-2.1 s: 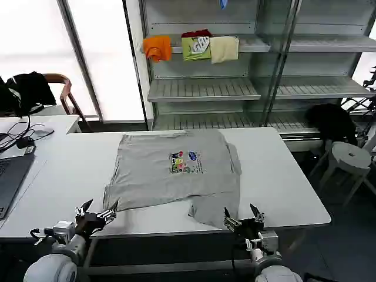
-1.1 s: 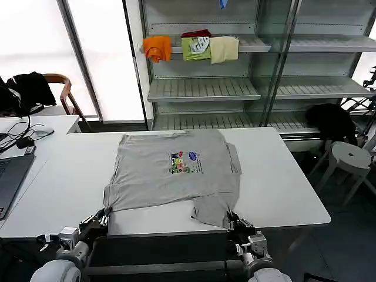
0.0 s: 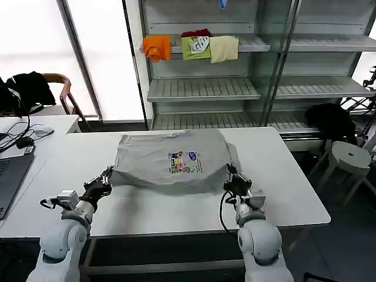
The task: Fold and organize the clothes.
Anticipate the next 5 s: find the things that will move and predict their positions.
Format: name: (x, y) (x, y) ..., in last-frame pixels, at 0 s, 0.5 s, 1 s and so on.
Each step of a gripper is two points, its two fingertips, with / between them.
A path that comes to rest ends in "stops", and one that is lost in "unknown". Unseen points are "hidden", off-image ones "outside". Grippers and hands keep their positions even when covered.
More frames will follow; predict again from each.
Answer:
grey printed polo shirt: (176, 161) (176, 157) (175, 157) (175, 157) (175, 157) (175, 157) (176, 157) (176, 157) (177, 159) (179, 169) (179, 184)
robot's left gripper: (111, 167)/(111, 167) (114, 162)/(114, 162) (103, 160)/(121, 159) (105, 160)/(123, 160) (104, 170)/(123, 171) (107, 177)/(123, 178) (117, 180)/(117, 180) (118, 178)/(118, 178) (114, 177)/(114, 177) (106, 188)/(106, 188) (89, 208)/(111, 209)
robot's right gripper: (227, 152)/(227, 152) (224, 144)/(224, 144) (214, 144)/(232, 142) (217, 140)/(234, 138) (223, 162)/(240, 160) (238, 169)/(238, 169) (236, 171)/(236, 171) (235, 169)/(235, 169) (237, 173)/(237, 173) (244, 191)/(244, 191) (236, 210)/(259, 208)

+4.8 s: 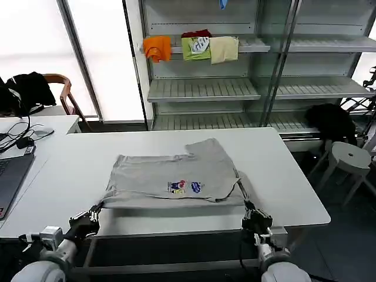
grey printed polo shirt: (179, 179) (179, 190) (176, 191) (176, 191) (176, 191) (176, 191) (176, 191) (175, 192) (172, 192) (169, 192) (169, 194)
robot's left gripper: (101, 201)/(101, 201) (86, 214)/(109, 214) (78, 195)/(101, 195) (104, 161)/(123, 162) (115, 151)/(133, 153) (114, 157)/(131, 159) (121, 161)/(121, 161) (123, 163)/(123, 163) (121, 155)/(121, 155) (117, 152)/(117, 152) (117, 159)/(117, 159)
robot's right gripper: (248, 204)/(248, 204) (237, 209)/(259, 207) (230, 176)/(252, 173) (217, 146)/(235, 143) (218, 145)/(233, 143) (212, 149)/(225, 147) (217, 151)/(217, 151) (217, 153)/(217, 153) (212, 150)/(212, 150) (212, 144)/(212, 144) (211, 149)/(230, 147)

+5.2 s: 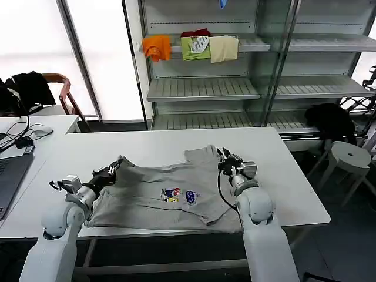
grey printed polo shirt: (169, 194) (169, 194) (169, 195) (170, 195) (169, 195) (168, 196) (167, 198) (165, 203) (165, 206) stops
robot's left gripper: (120, 159)/(120, 159) (122, 158)/(122, 158) (123, 157)/(123, 157) (123, 157)/(123, 157) (123, 156)/(123, 156) (122, 157)/(122, 157) (116, 162)/(116, 162) (108, 167)/(108, 167) (106, 173)/(106, 173) (108, 178)/(109, 178) (97, 177)/(114, 180)
robot's right gripper: (208, 147)/(226, 144) (213, 144)/(229, 142) (218, 152)/(218, 152) (217, 155)/(217, 155) (212, 145)/(212, 145) (210, 142)/(210, 142) (216, 156)/(216, 156) (220, 169)/(220, 169) (221, 183)/(221, 183) (222, 195)/(222, 195) (218, 203)/(238, 198)

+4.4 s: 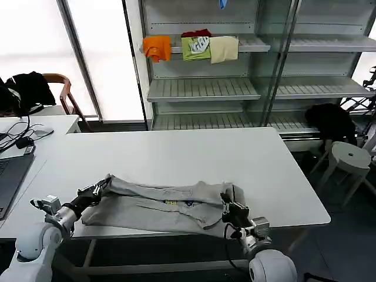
grey printed polo shirt: (165, 208) (166, 208) (167, 208) (168, 209) (168, 209) (169, 209) (126, 201) (92, 196) (88, 194) (115, 196) (116, 199)
robot's left gripper: (108, 177)/(108, 177) (98, 178)/(115, 181) (89, 178)/(107, 180) (88, 189)/(108, 189) (102, 195)/(102, 195) (103, 193)/(103, 193) (76, 179)/(76, 179) (19, 171)/(19, 171) (26, 163)/(26, 163) (103, 164)/(103, 164) (139, 176)/(143, 178)
robot's right gripper: (222, 193)/(222, 193) (216, 203)/(236, 197) (233, 183)/(255, 180) (246, 155)/(268, 156) (252, 151)/(275, 152) (252, 152)/(275, 153) (253, 153)/(274, 155) (243, 153)/(263, 155) (244, 156)/(265, 157) (249, 160)/(269, 162) (248, 161)/(268, 162)

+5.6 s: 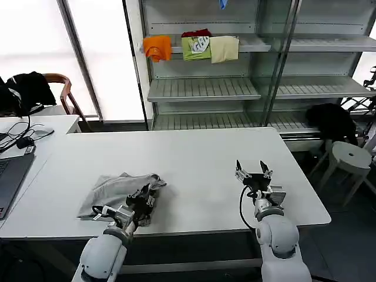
grey printed polo shirt: (120, 199) (121, 199) (121, 199) (121, 199) (121, 199) (122, 199) (117, 196) (104, 192) (94, 189) (85, 187) (90, 185)
robot's left gripper: (142, 181)/(162, 189) (133, 169)/(154, 177) (78, 165)/(100, 168) (79, 182)/(99, 182) (86, 190)/(106, 190) (99, 192)/(99, 192) (100, 189)/(100, 189) (67, 170)/(67, 170) (4, 129)/(4, 129) (55, 161)/(55, 161) (107, 167)/(107, 167)
robot's right gripper: (238, 158)/(258, 158) (239, 161)/(259, 161) (233, 162)/(253, 161) (234, 164)/(255, 163) (235, 165)/(255, 164) (237, 165)/(257, 165) (237, 166)/(257, 166) (237, 165)/(257, 165) (236, 168)/(256, 168) (244, 172)/(264, 172) (246, 170)/(266, 171)

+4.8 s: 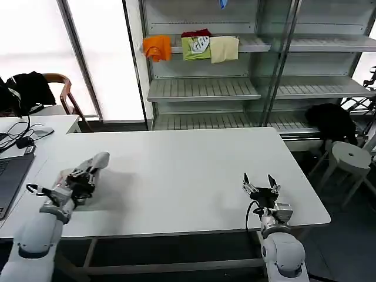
grey printed polo shirt: (79, 185) (107, 185) (139, 185) (150, 186) (151, 186) (153, 186) (162, 183) (180, 179) (184, 179) stops
robot's left gripper: (88, 165)/(89, 166) (129, 166)/(130, 167) (154, 164)/(172, 171) (173, 160)/(193, 169) (143, 152)/(164, 159) (110, 157)/(132, 162) (99, 160)/(121, 163) (101, 162)/(123, 165) (101, 166)/(122, 168) (101, 168)/(122, 170) (102, 166)/(123, 164)
robot's right gripper: (246, 171)/(266, 172) (246, 169)/(267, 170) (239, 167)/(259, 168) (206, 165)/(225, 164) (187, 174)/(192, 173) (183, 179)/(183, 179) (190, 173)/(190, 173) (206, 172)/(208, 173) (216, 167)/(232, 169) (245, 161)/(265, 159) (270, 159)/(291, 152)

